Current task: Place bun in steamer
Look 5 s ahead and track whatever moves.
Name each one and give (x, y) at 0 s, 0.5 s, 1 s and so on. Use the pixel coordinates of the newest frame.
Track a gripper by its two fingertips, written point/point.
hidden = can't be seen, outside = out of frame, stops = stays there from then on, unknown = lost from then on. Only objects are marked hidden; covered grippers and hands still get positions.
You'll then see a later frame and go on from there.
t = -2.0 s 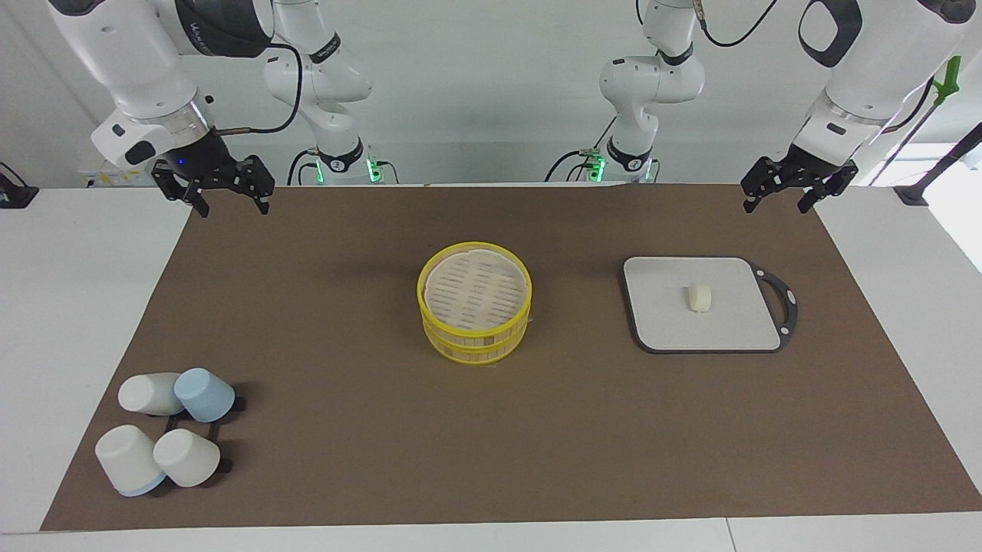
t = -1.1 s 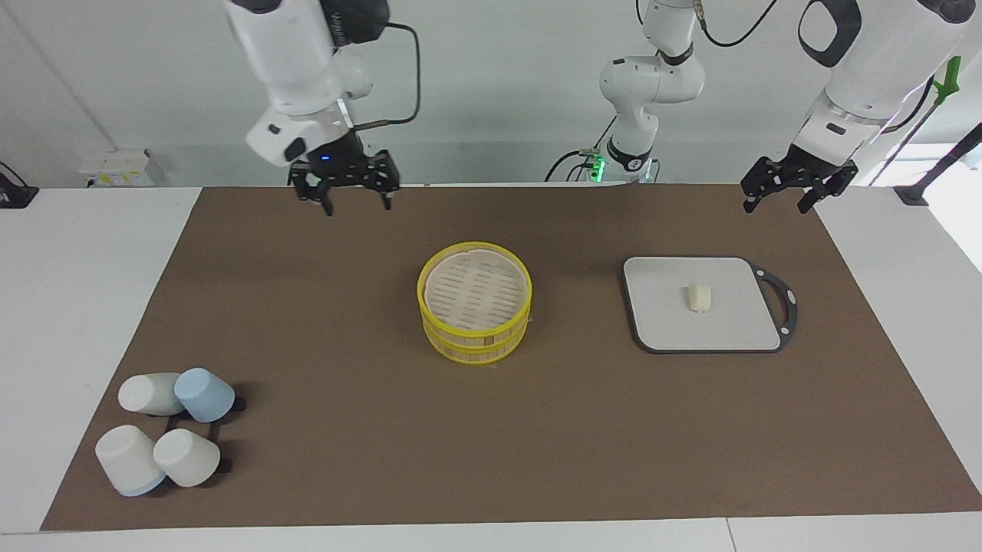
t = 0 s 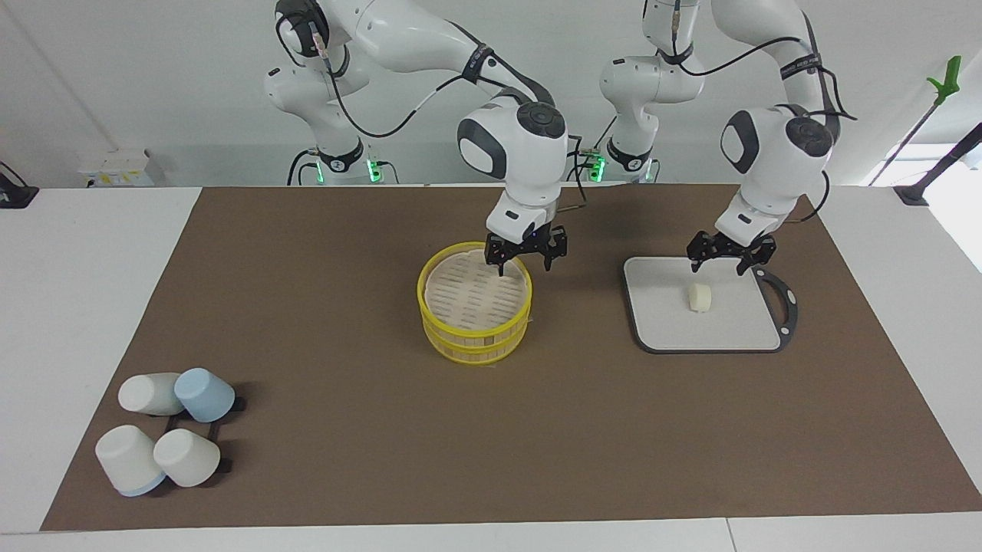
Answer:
yellow-rimmed steamer lid: (474, 290) (474, 290) (474, 290) (474, 290) (457, 286) (360, 265) (271, 265) (262, 272) (260, 275) (287, 279) (383, 279)
small white bun: (700, 297) (700, 297) (700, 297) (701, 299) (706, 282) (668, 265) (569, 268) (499, 286) (471, 297) stops
robot's left gripper: (697, 270)/(739, 272) (685, 294)/(724, 297) (686, 299)/(715, 301) (695, 301)/(704, 301) (701, 281)/(710, 281) (681, 256)/(690, 255) (534, 273)/(543, 270) (465, 292)/(474, 291) (459, 299)/(481, 294) (497, 292)/(537, 281) (659, 236)/(703, 227)
robot's right gripper: (502, 275)/(545, 270) (508, 284)/(543, 280) (512, 287)/(538, 283) (515, 292)/(536, 288) (524, 290)/(528, 289) (456, 265)/(460, 264) (330, 257)/(334, 256) (326, 262)/(330, 261) (326, 262)/(331, 261) (338, 265)/(342, 264) (441, 264)/(445, 263)

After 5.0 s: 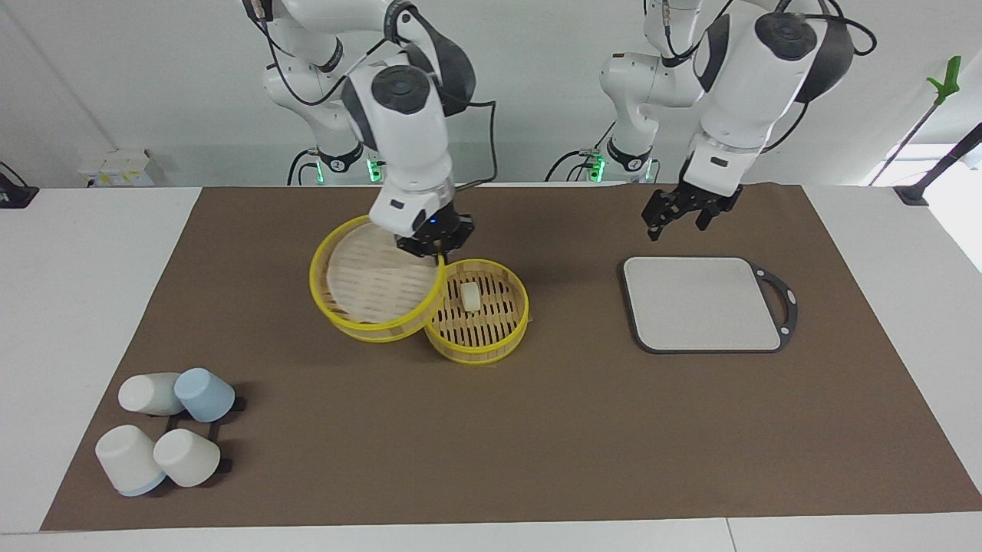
yellow-rimmed steamer lid: (377, 279) (466, 284) (468, 290) stops
robot's left gripper: (652, 239)/(695, 229) (724, 208)/(772, 205) (718, 197)/(766, 197) (722, 212)/(770, 212) (735, 194)/(786, 194) stops
robot's right gripper: (431, 265)/(435, 264) (520, 277)/(524, 276) (520, 287)/(524, 286) (525, 287)/(529, 287) (522, 291)/(538, 287) (495, 287)/(540, 279) (359, 246)/(412, 245) (305, 215)/(358, 216) (243, 216)/(297, 216) (229, 233)/(282, 234) (215, 228)/(268, 230)

